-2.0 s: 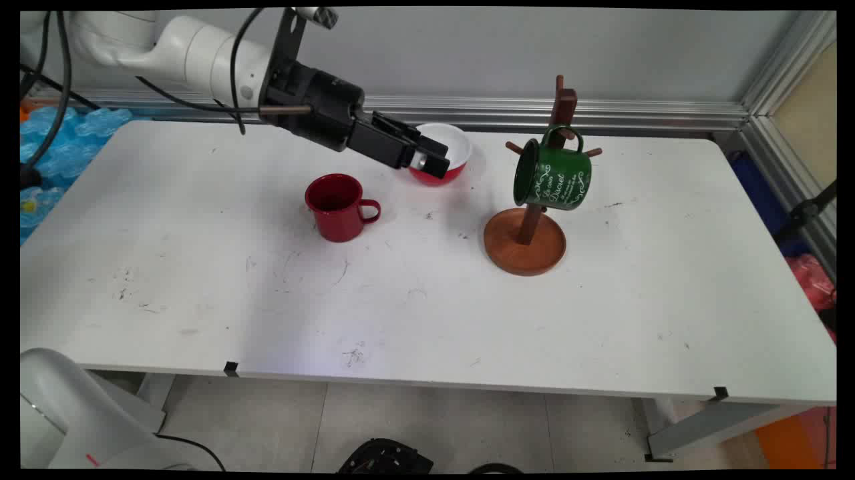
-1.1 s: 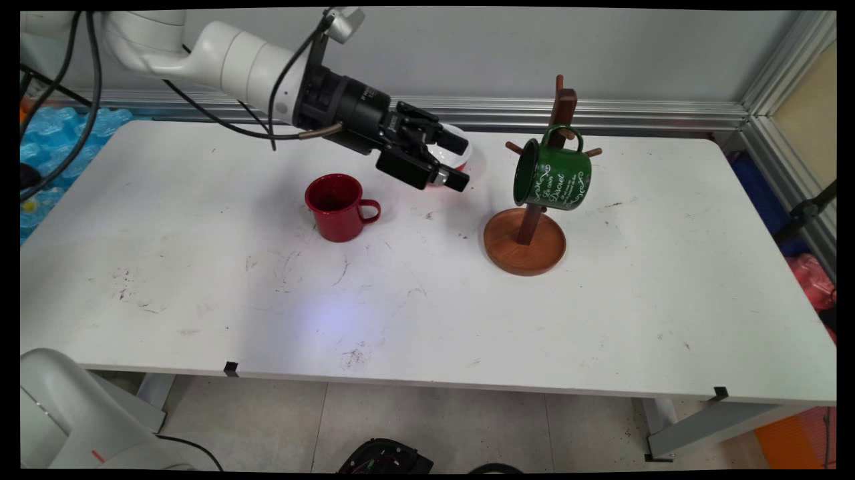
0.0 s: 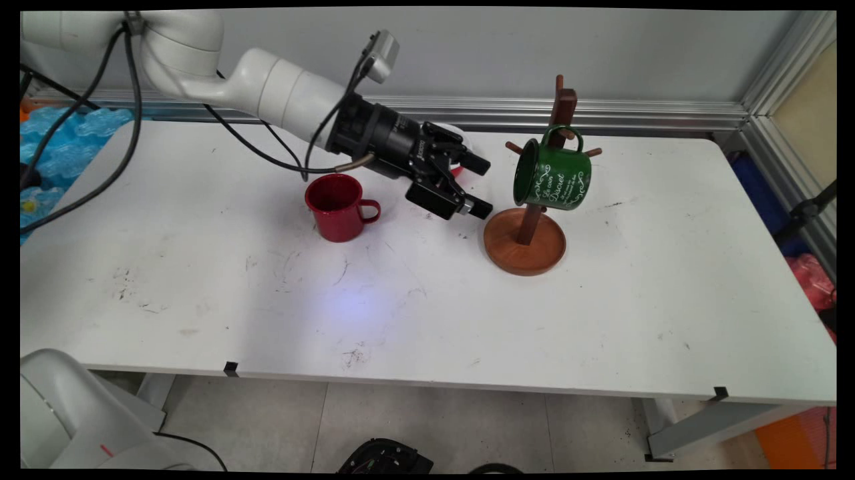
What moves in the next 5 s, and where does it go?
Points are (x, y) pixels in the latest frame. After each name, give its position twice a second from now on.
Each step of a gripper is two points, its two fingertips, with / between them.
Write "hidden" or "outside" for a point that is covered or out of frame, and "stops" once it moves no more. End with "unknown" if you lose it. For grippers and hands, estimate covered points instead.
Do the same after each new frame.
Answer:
green patterned mug: (554, 173) (554, 173) (554, 173) (554, 173) (554, 173) (552, 164) (554, 165) (560, 164) (569, 163) stops
black two-finger gripper: (489, 212)/(486, 168) (505, 213)/(498, 172) (518, 211)/(509, 171) (530, 208)/(521, 169) (544, 204)/(534, 171) (548, 191)/(543, 180) (550, 192)/(545, 181) (555, 191)/(550, 180) (562, 189)/(558, 179) stops

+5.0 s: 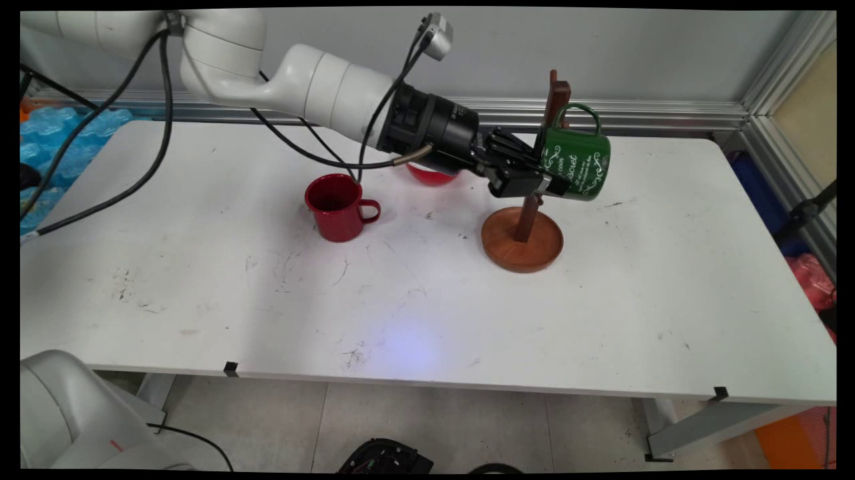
green patterned mug: (574, 159) (550, 169) (525, 180) (500, 191) (460, 217) (418, 246) (377, 275) (358, 284) (348, 286) (343, 278) (349, 266)
black two-finger gripper: (566, 188)/(562, 176) (540, 198)/(538, 186) (514, 207)/(513, 195) (486, 218)/(488, 206) (444, 243)/(446, 232) (397, 269)/(401, 259) (351, 295)/(356, 286) (331, 302)/(337, 293) (321, 303)/(327, 294) (318, 294)/(325, 286) (326, 282)/(332, 275)

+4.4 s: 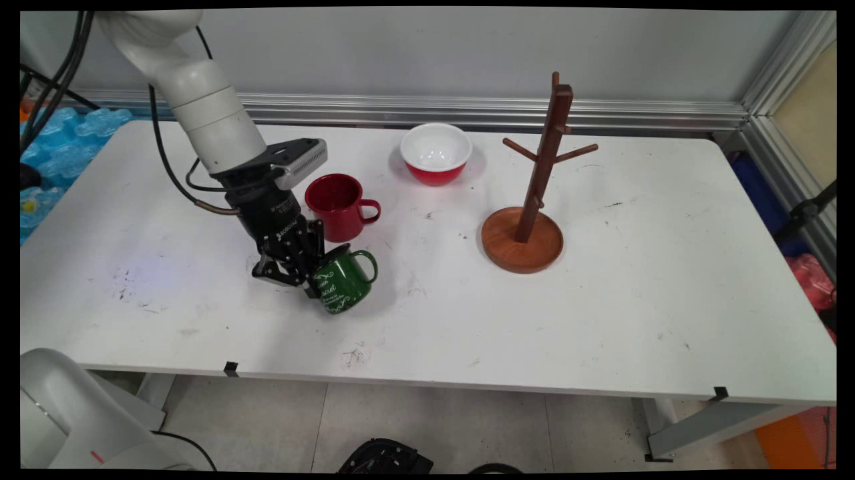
green patterned mug: (342, 280) (348, 269) (354, 257) (361, 248) (369, 247) (372, 247) (372, 248) (367, 248) (358, 248) (352, 249) (349, 250)
black two-finger gripper: (317, 296)/(323, 288) (324, 285)/(331, 277) (332, 273)/(339, 266) (340, 264)/(346, 257) (348, 264)/(354, 257) (352, 264)/(359, 257) (350, 264)/(357, 257) (346, 265)/(352, 258) (337, 265)/(343, 259) (330, 265)/(337, 259) (328, 267)/(334, 260)

